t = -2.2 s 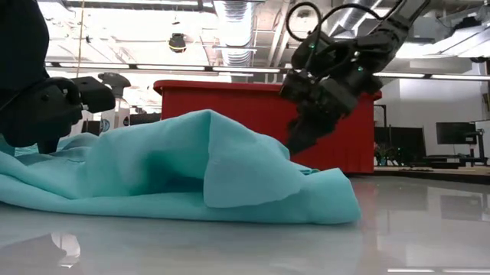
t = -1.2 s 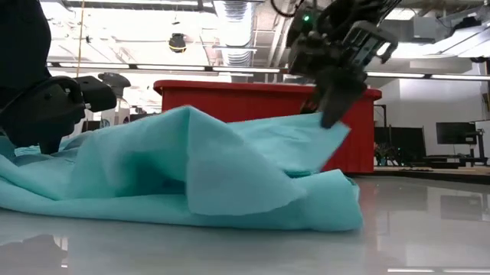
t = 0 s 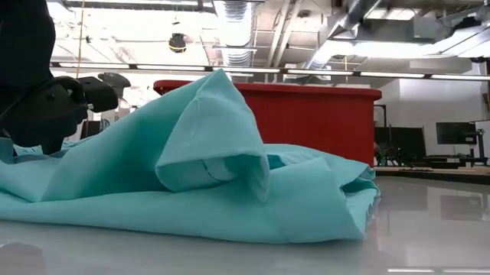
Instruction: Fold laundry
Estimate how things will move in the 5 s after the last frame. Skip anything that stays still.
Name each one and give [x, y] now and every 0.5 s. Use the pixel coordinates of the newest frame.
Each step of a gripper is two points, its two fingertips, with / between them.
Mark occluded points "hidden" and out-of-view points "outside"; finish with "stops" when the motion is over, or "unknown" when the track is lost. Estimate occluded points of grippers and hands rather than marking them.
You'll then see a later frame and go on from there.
turquoise garment: [172, 176] [256, 188] [272, 188] [272, 189] [276, 185] [274, 184] [266, 184] [254, 182] [242, 180] stops
robot's left gripper: [48, 163]/[24, 171] [97, 169]/[77, 178] [132, 175]/[121, 181] [131, 175]/[122, 181] [131, 175]/[121, 182] [126, 176]/[115, 182] [102, 182]/[88, 187] [117, 156]/[101, 157] [70, 123]/[39, 112] [113, 74]/[94, 63] outside
robot's right gripper: outside outside outside outside outside outside outside [462, 111]/[432, 113] outside/[470, 198] outside/[482, 211] outside

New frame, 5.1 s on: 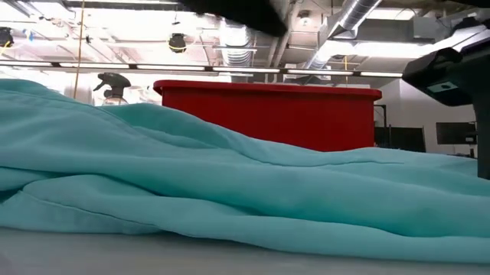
turquoise garment: [241, 180] [244, 181] [247, 183] [251, 182] [268, 173] [276, 170] [276, 170] [276, 170] [273, 170] [261, 170] [251, 169]
robot's left gripper: [284, 50]/[279, 47] [360, 10]/outside [299, 84]/[294, 92] [136, 188]/[106, 210] [171, 163]/[159, 175] [241, 24]/[221, 19] [326, 97]/[295, 122] [336, 129]/[313, 168] [332, 174]/[324, 219] [309, 207]/[309, 219] [286, 196]/[286, 196]
robot's right gripper: outside outside outside/[412, 112] outside/[430, 85] outside/[420, 97] outside outside outside outside outside outside/[470, 49]

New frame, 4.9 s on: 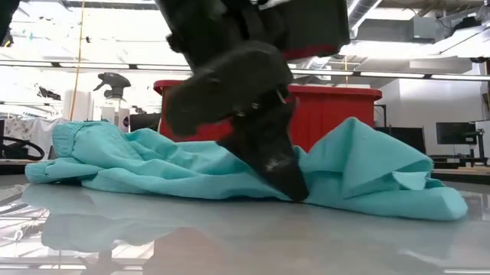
turquoise garment: [250, 168] [255, 172] [259, 174] [259, 174] [278, 171] [260, 156] [230, 137] [201, 120] [180, 130] [162, 141] [144, 152]
robot's left gripper: [296, 195]/[296, 195] [266, 204]/[266, 204] [232, 207]/[232, 207] [232, 207]/[232, 207] [266, 189]/[266, 189] [345, 111]/[345, 111] [337, 50]/[337, 50] [253, 34]/[253, 34] [215, 33]/[215, 33] [166, 89]/[166, 89] [103, 151]/[103, 151]
robot's right gripper: outside [399, 96]/[402, 88] [357, 140]/[365, 149] [359, 196]/[364, 200] [369, 191]/[369, 191] [360, 133]/[360, 134] [334, 113]/[334, 114] [305, 93]/[305, 94] [272, 86]/[272, 87] [213, 112]/[214, 113] [215, 142]/[216, 144]

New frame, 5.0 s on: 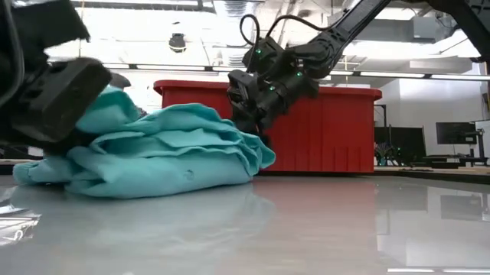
turquoise garment: [144, 152] [143, 151] [141, 145] [136, 143] [134, 143] [132, 144] [130, 142] [131, 139] [133, 142] [135, 141] [138, 141]
robot's left gripper: [103, 151]/[103, 151] [106, 142]/[110, 144] [87, 127]/[97, 137] [67, 113]/[77, 123] [66, 115]/[76, 125] [66, 121]/[77, 130] [67, 123]/[77, 133] [67, 124]/[77, 134] [68, 126]/[77, 136] [72, 124]/[81, 134] [72, 124]/[81, 135]
robot's right gripper: [215, 142]/[216, 144] [215, 127]/[220, 139] [218, 114]/[222, 130] [253, 79]/[241, 92] [248, 108]/[232, 89] [235, 147]/[216, 111] [215, 168]/[199, 126] [212, 144]/[199, 109] [214, 144]/[202, 113] [192, 116]/[191, 114] [163, 91]/[163, 90]

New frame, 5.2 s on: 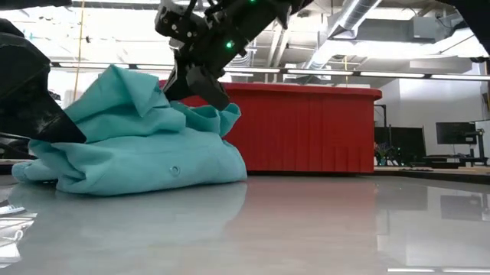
turquoise garment: [139, 141] [137, 141] [135, 141] [132, 140] [125, 144] [120, 146] stops
robot's left gripper: [72, 125]/[81, 135] [72, 127]/[81, 137] [76, 128]/[85, 137] [77, 132]/[86, 141] [77, 133]/[86, 142] [77, 85]/[85, 91] [162, 7]/[171, 9] [200, 56]/[202, 58] [179, 81]/[195, 92] [146, 98]/[166, 109] [130, 115]/[148, 128]
robot's right gripper: [163, 100]/[163, 98] [145, 84]/[145, 83] [147, 89]/[149, 85] [151, 83]/[157, 81] [151, 87]/[155, 89] [147, 95]/[151, 93] [225, 72]/[217, 76] [306, 3]/[294, 19] outside outside outside

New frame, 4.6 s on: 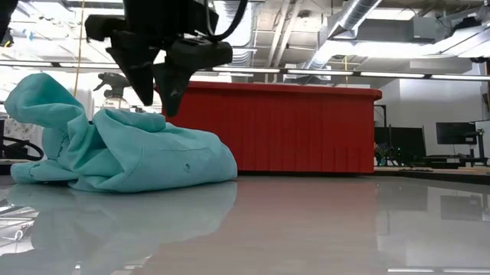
robot's left gripper: [146, 102]/[166, 113] [137, 112]/[153, 122] [153, 108]/[153, 108] [199, 104]/[210, 112] [157, 86]/[173, 97] [143, 116]/[163, 119] [152, 135]/[172, 140] [159, 120]/[173, 124] [167, 126]/[168, 127] [142, 117]/[142, 117] [168, 116]/[172, 118]

